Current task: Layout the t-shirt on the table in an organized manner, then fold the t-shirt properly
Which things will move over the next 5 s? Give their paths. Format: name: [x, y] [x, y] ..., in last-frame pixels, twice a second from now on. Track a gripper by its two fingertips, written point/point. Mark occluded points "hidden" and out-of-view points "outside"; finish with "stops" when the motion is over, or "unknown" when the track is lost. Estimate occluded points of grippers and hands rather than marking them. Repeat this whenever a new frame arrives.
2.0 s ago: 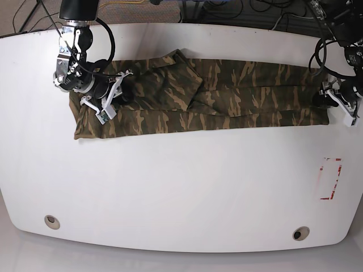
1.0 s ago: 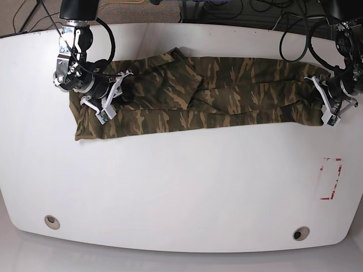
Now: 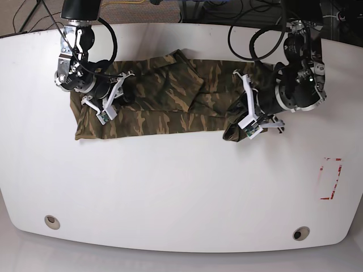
robot's left gripper: [227, 118]/[225, 115] [205, 113]/[204, 110] [198, 114]/[196, 111] [182, 116]/[173, 104] [228, 130]/[218, 121] [248, 109]/[245, 106] [251, 103]/[249, 101] [253, 107]/[251, 105] [256, 114]/[254, 112] stops
robot's right gripper: [132, 99]/[126, 101] [132, 99]/[127, 102] [132, 99]/[127, 102] [132, 99]/[127, 102] [132, 99]/[126, 102] [129, 101]/[123, 104] [117, 118]/[105, 123] [83, 126]/[56, 125] [77, 118]/[59, 112] [88, 112]/[71, 106] [120, 112]/[102, 109]

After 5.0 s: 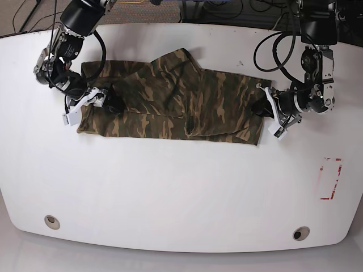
camouflage t-shirt: [170, 101] [167, 102] [160, 109] [163, 119] [167, 120] [167, 120] [165, 120] [170, 118] [178, 119] [181, 120] [181, 120]
robot's left gripper: [257, 114]/[254, 113] [251, 113]/[249, 111] [234, 116]/[232, 114] [208, 120]/[206, 118] [203, 119]/[201, 117] [202, 119]/[200, 117] [202, 118]/[200, 117] [203, 116]/[201, 114] [228, 129]/[216, 121] [249, 147]/[234, 137] [222, 157]/[210, 145]
robot's right gripper: [120, 112]/[102, 109] [112, 111]/[110, 111] [109, 126]/[106, 126] [150, 138]/[148, 140] [168, 137]/[165, 139] [171, 134]/[153, 144] [191, 135]/[171, 149] [201, 144]/[182, 160] [183, 145]/[164, 161] [167, 142]/[148, 158] [154, 149]/[138, 160]

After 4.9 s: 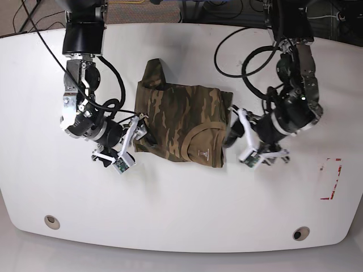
camouflage t-shirt: [181, 120] [181, 120] [179, 119] [180, 110] [182, 112] [183, 114] [185, 114] [186, 116] [193, 118] [196, 118] [196, 118]
robot's left gripper: [239, 161]/[224, 148] [212, 134]/[206, 127] [222, 113]/[217, 108] [213, 133]/[209, 127] [208, 161]/[204, 154] [207, 163]/[202, 156] [201, 115]/[196, 109] [210, 112]/[206, 106] [220, 123]/[216, 118] [222, 152]/[217, 146] [194, 162]/[187, 157]
robot's right gripper: [154, 147]/[134, 161] [150, 151]/[144, 153] [143, 139]/[139, 141] [146, 115]/[141, 118] [142, 120]/[136, 123] [138, 135]/[132, 138] [146, 127]/[141, 130] [147, 111]/[142, 112] [154, 101]/[148, 103] [138, 112]/[132, 115] [128, 114]/[122, 117]

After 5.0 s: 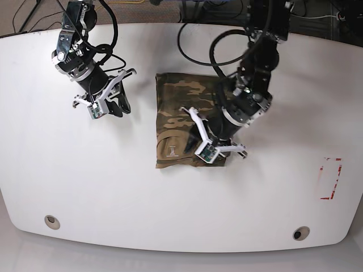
camouflage t-shirt: [196, 118] [196, 118] [207, 118] [256, 113] [305, 106] [329, 101] [344, 94] [347, 91] stops
robot's left gripper: [194, 162]/[187, 157] [186, 138]/[179, 134] [201, 130]/[196, 126] [255, 123]/[250, 118] [301, 116]/[296, 111] [322, 111]/[317, 106] [342, 105]/[337, 101] [347, 109]/[342, 105] [334, 139]/[328, 134] [303, 145]/[296, 142] [276, 87]/[269, 84]
robot's right gripper: [128, 114]/[122, 117] [125, 114]/[119, 117] [114, 116]/[108, 118] [109, 116]/[103, 118] [110, 116]/[104, 118] [110, 116]/[104, 118] [112, 114]/[106, 116] [111, 115]/[105, 117] [102, 117]/[96, 119] [105, 113]/[98, 115] [97, 79]/[91, 81]

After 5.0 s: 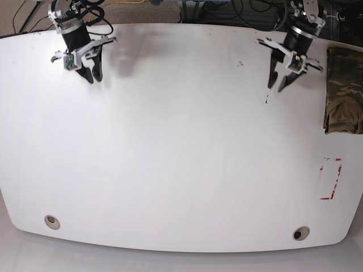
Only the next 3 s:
robot's left gripper: [276, 87]/[269, 84] [267, 24]/[260, 21] outside outside outside outside outside
robot's right gripper: [97, 79]/[91, 81] [100, 35]/[94, 36] outside outside outside outside outside

